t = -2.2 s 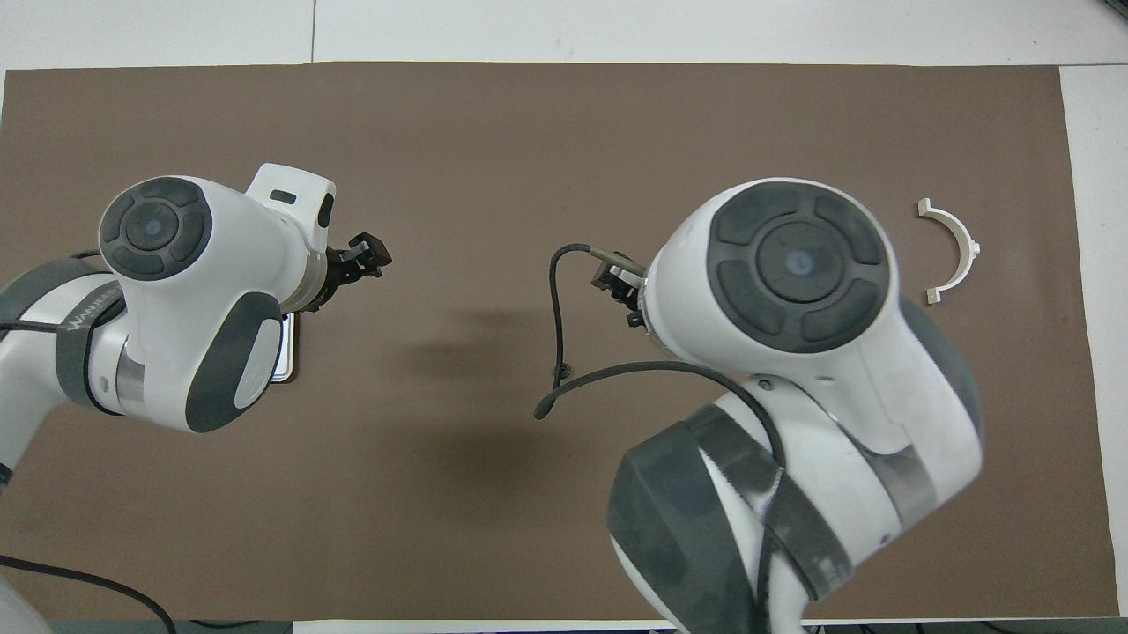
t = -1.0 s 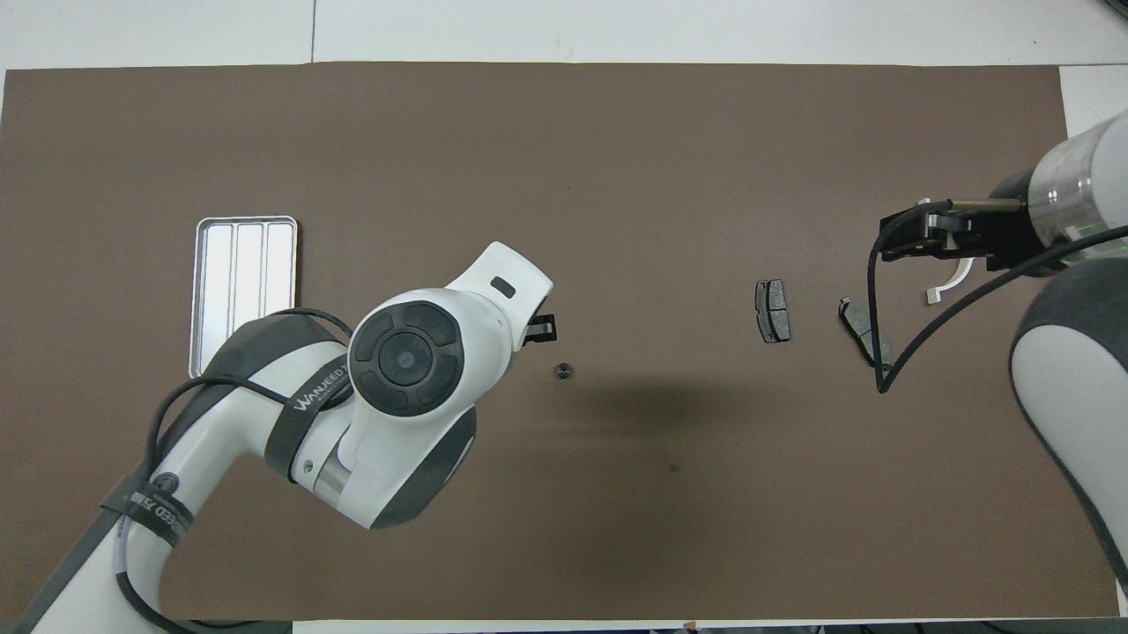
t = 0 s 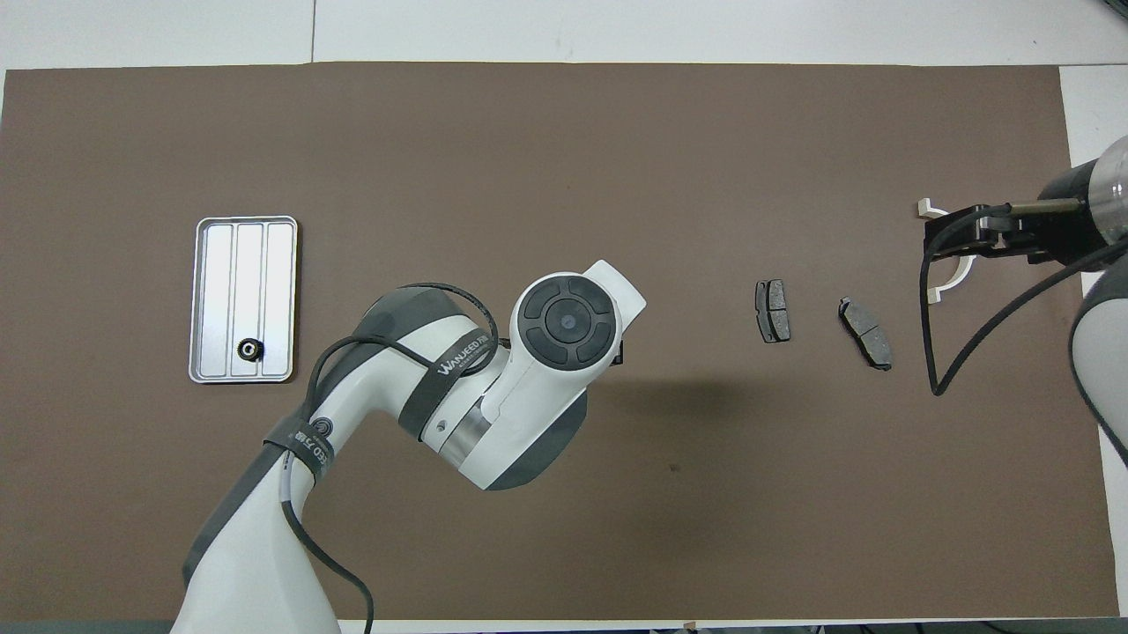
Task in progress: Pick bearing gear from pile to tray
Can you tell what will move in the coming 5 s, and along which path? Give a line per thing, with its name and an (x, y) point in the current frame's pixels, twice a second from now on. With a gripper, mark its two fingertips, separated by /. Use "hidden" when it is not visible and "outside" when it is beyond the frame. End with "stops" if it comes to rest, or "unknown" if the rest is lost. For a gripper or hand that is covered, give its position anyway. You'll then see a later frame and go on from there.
robot's left gripper: (581, 355)/(532, 355) (581, 345)/(533, 345) (581, 347)/(534, 347) (580, 349)/(533, 350) (580, 350)/(534, 350) (577, 356)/(532, 356) (576, 357)/(531, 357) (574, 360)/(530, 360) (572, 359)/(533, 359) (564, 359)/(541, 360) (559, 359)/(545, 359)

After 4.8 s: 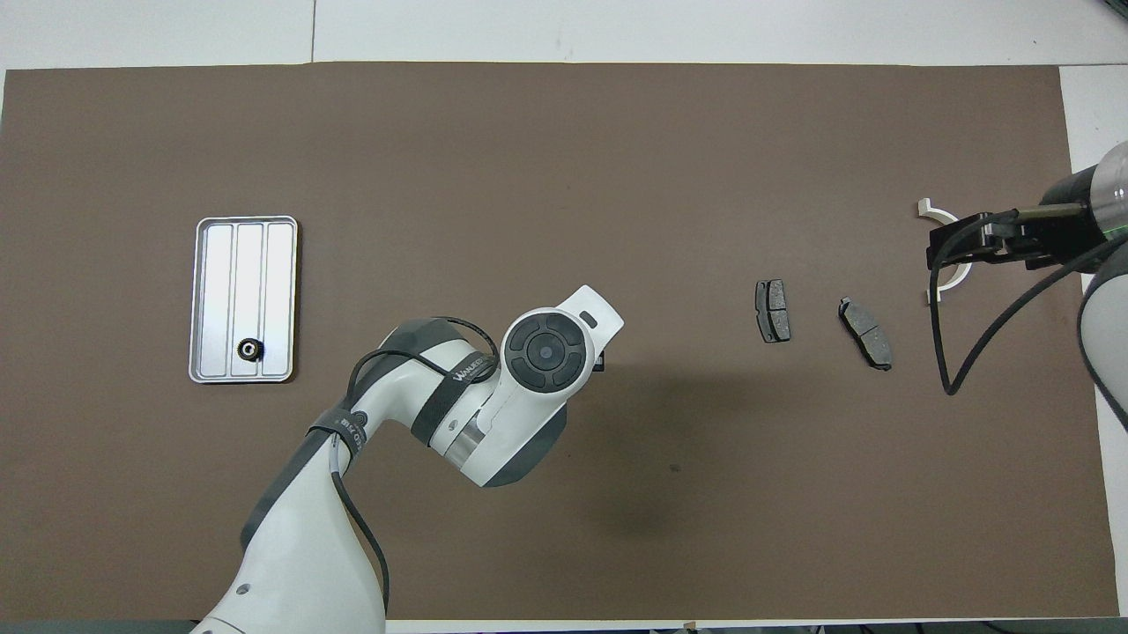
small black bearing gear: hidden hidden hidden (270, 270) (161, 278) (198, 293) (225, 294) (236, 294) stops
robot's left gripper: (560, 359)/(547, 359) (552, 349)/(539, 349) (485, 294)/(470, 295) (265, 244)/(248, 247) (152, 260)/(136, 262) (199, 282)/(185, 284) (238, 280)/(224, 282) (239, 280)/(225, 282) stops
robot's right gripper: (1028, 258)/(934, 259) (1035, 257)/(940, 259) (1035, 257)/(940, 259) (1036, 257)/(941, 259) (1046, 256)/(949, 258) (1058, 256)/(958, 258) (1051, 258)/(952, 260) stops

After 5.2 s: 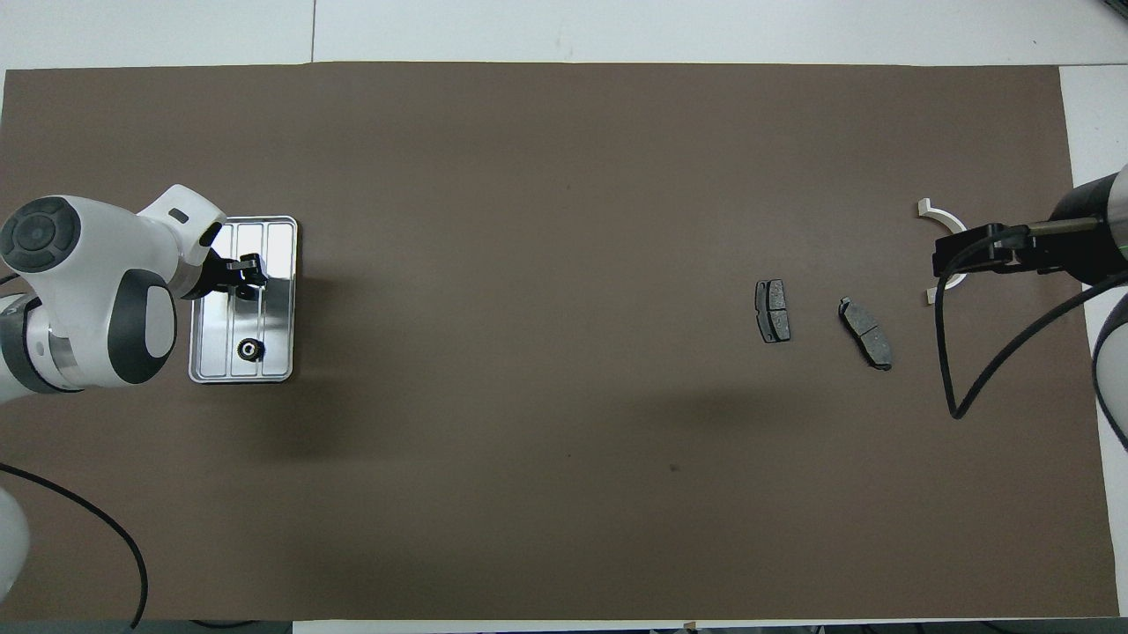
robot's left gripper: (255, 276)/(224, 282) (229, 262)/(165, 277) (136, 277)/(60, 300) (65, 341)/outside (78, 365)/outside (83, 352)/outside (111, 334)/(12, 348) (109, 333)/(10, 347) (109, 310)/(13, 325) stops

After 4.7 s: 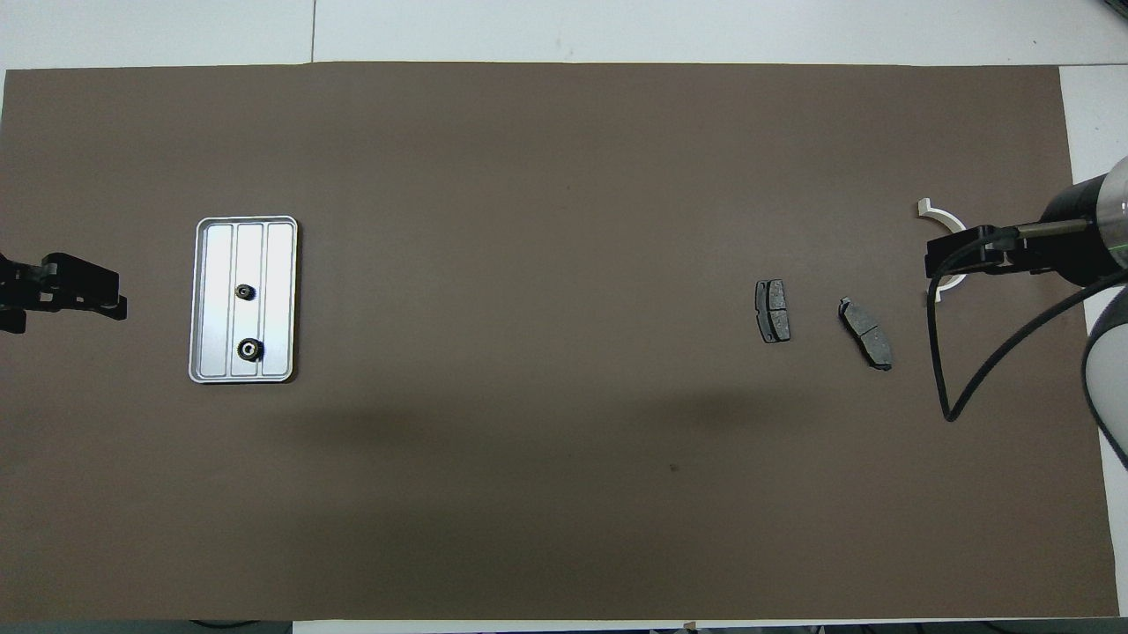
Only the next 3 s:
robot's left gripper: (114, 307)/(18, 321) (111, 307)/(15, 321) (107, 307)/(11, 322) (122, 303)/(27, 315) (137, 300)/(42, 311) (149, 293)/(60, 307) (148, 294)/(58, 307)

